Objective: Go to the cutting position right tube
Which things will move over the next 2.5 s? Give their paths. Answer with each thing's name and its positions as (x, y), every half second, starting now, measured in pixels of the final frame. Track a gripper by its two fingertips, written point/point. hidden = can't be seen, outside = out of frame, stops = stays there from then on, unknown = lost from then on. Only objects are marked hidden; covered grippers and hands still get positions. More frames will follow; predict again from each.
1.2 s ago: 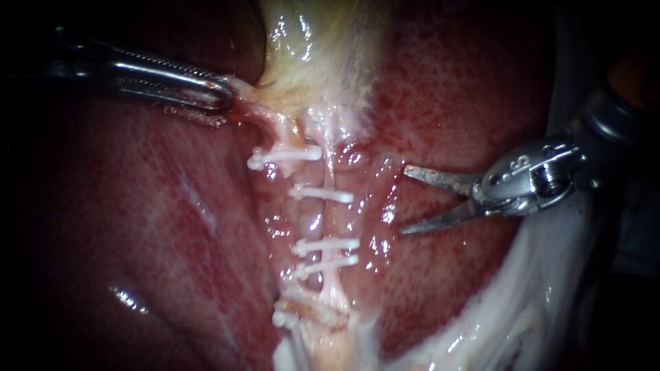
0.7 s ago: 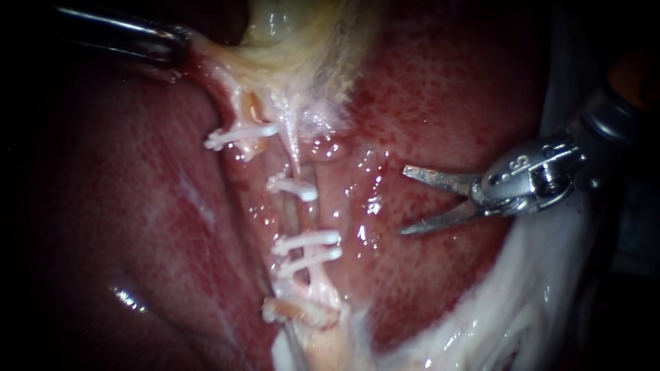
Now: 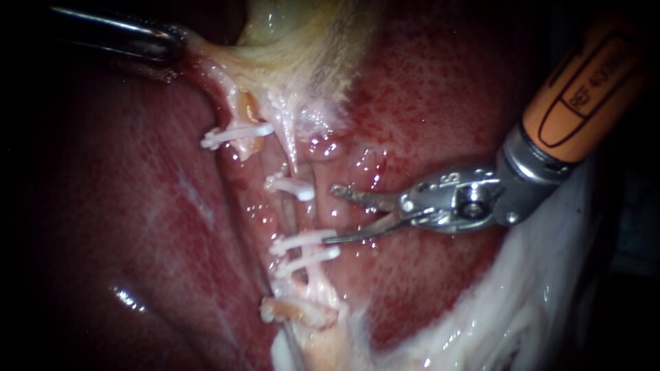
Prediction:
thin tube with white clips: (303, 214) (300, 215) (297, 216) (294, 217) stops
right gripper: (332, 190)/(323, 240) (299, 203)/(298, 251) (265, 217)/(273, 262) (235, 227)/(251, 271) (220, 225)/(236, 270) (210, 224)/(228, 269)

